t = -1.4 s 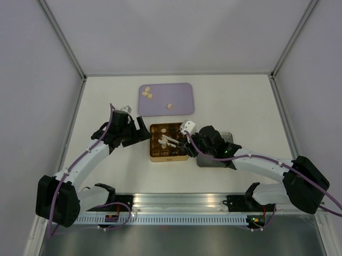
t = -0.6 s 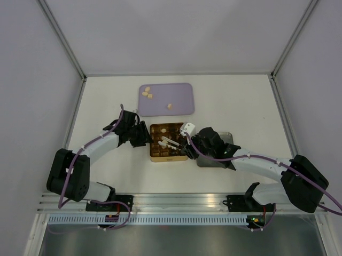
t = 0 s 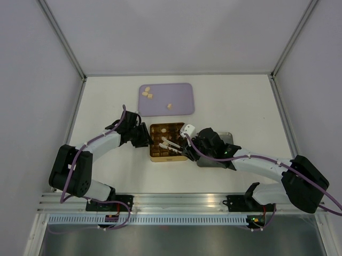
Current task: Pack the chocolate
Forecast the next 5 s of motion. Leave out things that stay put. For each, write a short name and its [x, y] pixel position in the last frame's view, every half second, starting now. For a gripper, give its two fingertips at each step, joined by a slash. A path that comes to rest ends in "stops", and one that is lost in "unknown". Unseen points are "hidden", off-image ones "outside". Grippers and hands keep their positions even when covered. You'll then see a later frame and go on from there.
white-tipped metal tongs: [175, 147] [175, 146] [175, 146] [175, 145] [175, 144] [175, 146] [174, 150] [175, 152] [175, 149] [180, 127] [176, 107]
square white chocolate: [165, 143] [164, 143] [164, 143] [164, 142] [163, 142] [162, 145] [161, 150] [163, 152] stops
robot's right gripper: [182, 153]/[184, 150] [182, 153]/[184, 150] [181, 152]/[184, 148] [180, 151]/[183, 147] [180, 145]/[183, 142] [178, 145]/[180, 142] [179, 153]/[181, 150] [180, 155]/[182, 152] [180, 155]/[183, 150] [179, 123]/[182, 121] [175, 102]/[178, 101]

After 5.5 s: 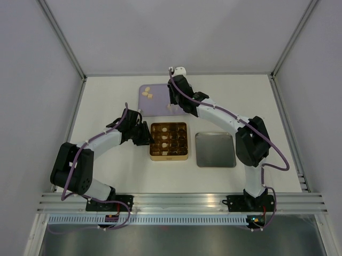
white-tipped metal tongs: [173, 101] [170, 102] [170, 102] [170, 102] [168, 104] [162, 109] [157, 115] [157, 118] stops
square white chocolate: [169, 106] [169, 106] [169, 107] [169, 108] [167, 111] [160, 120] [155, 127] stops
robot's right gripper: [173, 96]/[177, 95] [170, 96]/[175, 96] [171, 95]/[176, 95] [170, 93]/[175, 93] [173, 93]/[175, 93] [164, 99]/[166, 98] [156, 110]/[158, 109] [158, 112]/[161, 112] [158, 114]/[160, 113] [158, 116]/[162, 114] [159, 112]/[163, 111]

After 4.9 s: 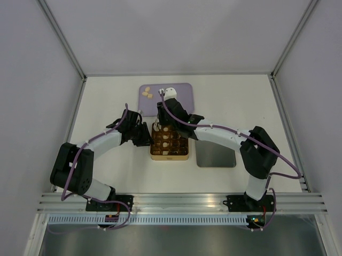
white-tipped metal tongs: [158, 119] [159, 118] [160, 118] [161, 118] [160, 111] [156, 95] [152, 86] [149, 88] stops
robot's left gripper: [150, 144]/[154, 143] [150, 144]/[154, 143] [150, 143]/[154, 142] [150, 143]/[154, 142] [150, 143]/[154, 142] [149, 141]/[154, 139] [141, 135]/[151, 133] [129, 138]/[143, 133] [126, 140]/[142, 133] stops
robot's right gripper: [158, 115]/[163, 114] [159, 110]/[162, 109] [159, 116]/[161, 115] [161, 113]/[163, 112] [159, 114]/[162, 113] [152, 88]/[155, 87] [147, 81]/[149, 80] [147, 82]/[151, 80] [146, 84]/[150, 81] [145, 85]/[150, 82] [144, 87]/[148, 83]

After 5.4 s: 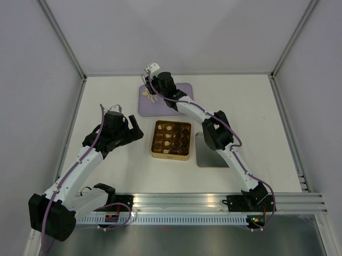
white-tipped metal tongs: [149, 90] [154, 92] [166, 94] [173, 96] [173, 96] [173, 97] [172, 97] [168, 86] [169, 98] [159, 112] [157, 107]
robot's left gripper: [126, 140]/[142, 133] [126, 141]/[143, 134] [126, 141]/[143, 134] [127, 143]/[144, 136] [128, 143]/[144, 137] [128, 143]/[144, 137] [129, 142]/[144, 136] [129, 141]/[145, 133] [133, 122]/[149, 113] [136, 116]/[151, 108] [138, 116]/[154, 108]
robot's right gripper: [146, 85]/[148, 83] [151, 94]/[153, 92] [153, 82]/[162, 76] [163, 91]/[174, 81] [159, 93]/[170, 85] [164, 97]/[172, 89] [166, 96]/[168, 94] [162, 79]/[164, 77] [161, 96]/[162, 94] [152, 109]/[153, 106] [147, 102]/[149, 100]

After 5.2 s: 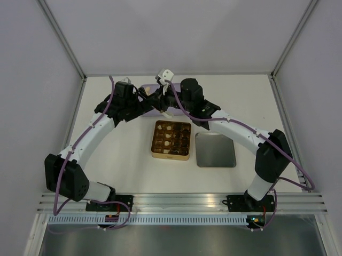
white-tipped metal tongs: [156, 105] [156, 107] [157, 110] [164, 114] [174, 117] [173, 124] [172, 128] [172, 126] [172, 126] [173, 130] [175, 128]
robot's left gripper: [138, 115]/[154, 107] [136, 116]/[153, 110] [136, 115]/[153, 109] [140, 118]/[157, 113] [137, 121]/[154, 116] [165, 123]/[175, 133] [176, 126]/[181, 133] [174, 122]/[179, 127] [175, 127]/[178, 130] [179, 132]/[180, 134] [181, 133]/[182, 133]
robot's right gripper: [146, 101]/[148, 98] [143, 106]/[147, 100] [144, 104]/[147, 101] [155, 106]/[158, 104] [170, 102]/[172, 101] [173, 107]/[175, 106] [172, 107]/[174, 107] [178, 104]/[179, 104] [173, 104]/[183, 105] [175, 113]/[184, 109] [174, 111]/[179, 106]

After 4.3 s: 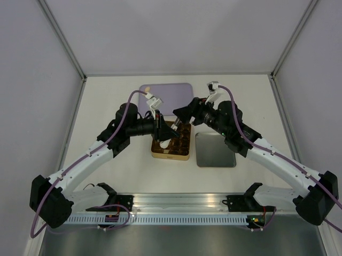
white-tipped metal tongs: [172, 130] [174, 128] [174, 127] [174, 126] [173, 126] [174, 126] [179, 116] [169, 101] [158, 92] [150, 88] [149, 88]
robot's left gripper: [177, 132]/[179, 134] [181, 132]/[182, 133] [180, 133]/[181, 133] [180, 132]/[181, 132] [180, 131]/[180, 132] [177, 130]/[181, 133] [153, 124]/[168, 122] [133, 133]/[151, 128] [124, 136]/[142, 129] [120, 139]/[136, 130] [120, 139]/[136, 129]
robot's right gripper: [174, 111]/[184, 109] [174, 111]/[180, 106] [174, 112]/[177, 108] [174, 113]/[176, 110] [171, 111]/[172, 109] [172, 112]/[172, 110] [176, 104]/[178, 102] [165, 90]/[167, 88] [153, 81]/[156, 79] [146, 79]/[150, 76] [145, 77]/[149, 75]

